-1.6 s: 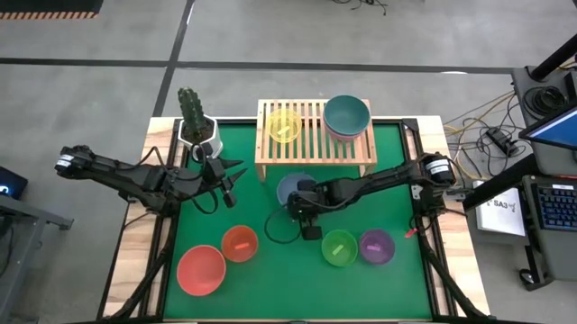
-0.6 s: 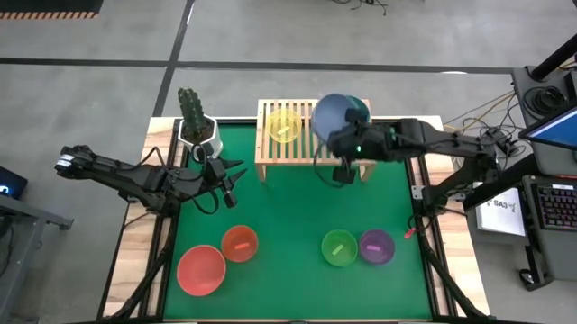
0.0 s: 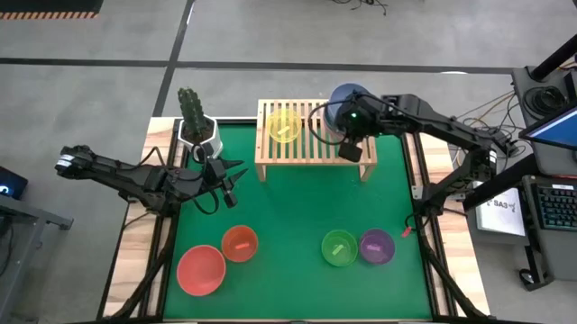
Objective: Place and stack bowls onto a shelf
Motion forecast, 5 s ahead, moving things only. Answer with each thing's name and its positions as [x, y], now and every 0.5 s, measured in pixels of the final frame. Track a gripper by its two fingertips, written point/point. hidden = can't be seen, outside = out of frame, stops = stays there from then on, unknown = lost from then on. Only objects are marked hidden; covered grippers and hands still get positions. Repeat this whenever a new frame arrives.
orange bowl: [240, 243] [240, 243] [240, 243] [240, 243] [240, 243] [240, 243] [240, 243] [241, 243] [249, 241] [261, 200] [273, 149]
robot's left gripper: [245, 162]/[248, 168] [245, 162]/[248, 168] [245, 162]/[248, 168] [245, 162]/[248, 168] [250, 172]/[252, 178] [269, 215]/[270, 221] [253, 242]/[255, 250] [250, 251]/[251, 263] [250, 258]/[250, 259] [262, 239]/[262, 239] [281, 170]/[281, 170]
robot's right gripper: [342, 128]/[342, 128] [339, 129]/[341, 124] [331, 117]/[334, 111] [326, 120]/[326, 120] [335, 125]/[335, 125] [348, 177]/[348, 177] [346, 203]/[346, 203] [345, 212]/[345, 212] stops

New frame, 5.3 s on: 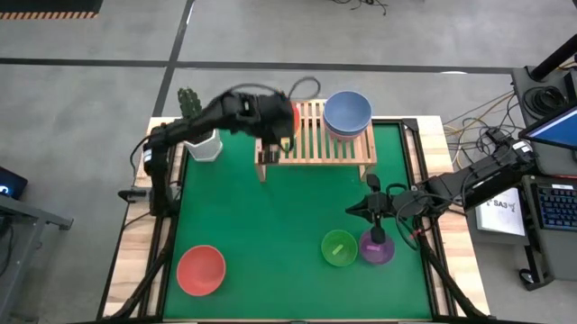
robot's left gripper: [282, 137]/[282, 137] [280, 132]/[280, 132] [283, 132]/[283, 134] [283, 130]/[283, 135] [281, 124]/[281, 129] [289, 130]/[289, 130] [291, 140]/[291, 140] [289, 188]/[289, 188] [280, 212]/[280, 212] [255, 231]/[255, 231] [228, 263]/[229, 265]
robot's right gripper: [346, 212]/[346, 212] [346, 212]/[346, 212] [346, 212]/[346, 212] [346, 212]/[346, 212] [346, 212]/[346, 212] [346, 212]/[346, 212] [346, 212]/[346, 212] [346, 212]/[346, 212] [346, 215]/[346, 215] [349, 217]/[349, 217] [338, 220]/[338, 220]

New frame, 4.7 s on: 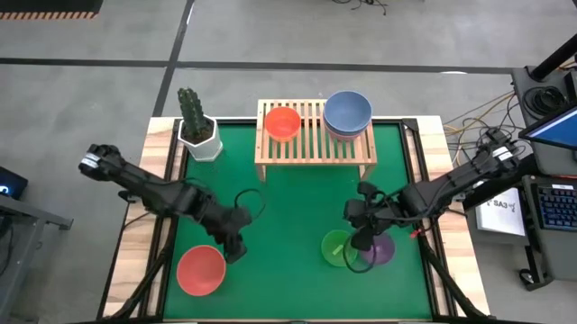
large coral red bowl: [201, 270] [201, 270] [200, 271] [203, 267] [208, 259] [238, 225] [284, 173] [316, 135] [330, 115] [343, 96] [347, 105]
robot's left gripper: [245, 251]/[245, 251] [223, 268]/[227, 271] [219, 276]/[228, 282] [218, 271]/[225, 276] [224, 273]/[224, 273] [240, 273]/[240, 273] [286, 206]/[286, 206] [322, 148]/[322, 148] [338, 126]/[338, 126] [345, 122]/[345, 122] [346, 118]/[346, 121]
robot's right gripper: [343, 218]/[343, 218] [339, 219]/[339, 219] [342, 217]/[342, 217] [342, 217]/[342, 216] [342, 217]/[342, 216] [348, 216]/[348, 216] [356, 220]/[356, 220] stops

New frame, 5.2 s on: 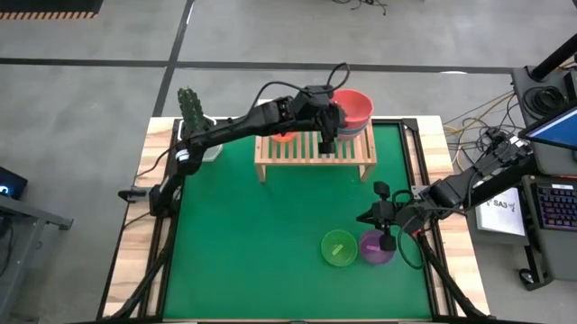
robot's left gripper: [346, 117]/[346, 124] [332, 113]/[334, 124] [312, 133]/[313, 141] [297, 158]/[298, 166] [283, 164]/[285, 172] [282, 168]/[283, 176] [281, 172]/[283, 180] [281, 175]/[283, 183] [285, 181]/[286, 189] [286, 182]/[287, 189] [289, 187]/[291, 194]
robot's right gripper: [357, 220]/[357, 220] [354, 214]/[354, 214] [345, 181]/[345, 181] [346, 134]/[346, 134] [338, 111]/[338, 111] [333, 115]/[333, 115] [344, 118]/[344, 118] [350, 113]/[350, 113] [361, 117]/[361, 117] [369, 109]/[369, 109] [352, 141]/[352, 141]

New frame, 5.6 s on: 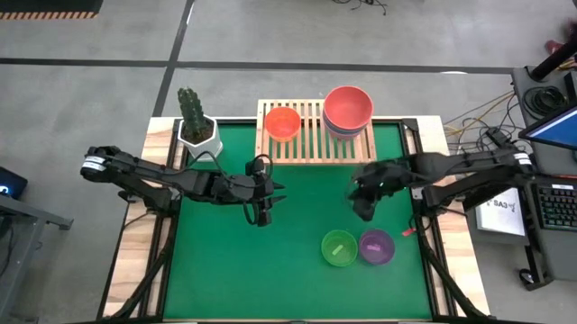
translucent green bowl: [339, 248] [339, 248] [339, 248] [326, 242] [314, 236] [293, 189] [282, 124] [283, 114] [283, 119] stops
robot's left gripper: [286, 189]/[287, 196] [277, 186]/[278, 194] [253, 177]/[256, 185] [244, 175]/[246, 182] stops
robot's right gripper: [348, 196]/[348, 196] [345, 224]/[345, 224] [338, 233]/[337, 224] [333, 234]/[332, 228] [328, 231]/[328, 231] [289, 178]/[289, 178] [291, 97]/[291, 97] [291, 100]/[291, 100] [289, 102]/[291, 99] [292, 104]/[293, 103] [293, 108]/[293, 108]

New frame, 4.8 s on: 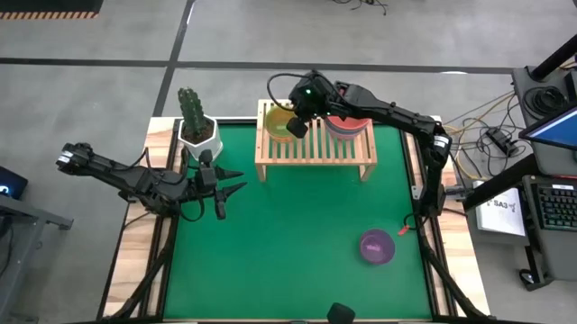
translucent purple bowl: [377, 247] [377, 247] [377, 247] [377, 247] [377, 247] [375, 246] [364, 242] [352, 239] [323, 198] [288, 145] [285, 120]
robot's right gripper: [293, 107]/[293, 107] [294, 124]/[294, 124] [316, 185]/[316, 185] [346, 232]/[346, 232] [369, 243]/[369, 243] [354, 252]/[362, 247] [357, 251]/[361, 248] [353, 253]/[353, 253] [310, 228]/[310, 228] [294, 164]/[294, 164] [294, 133]/[294, 133]

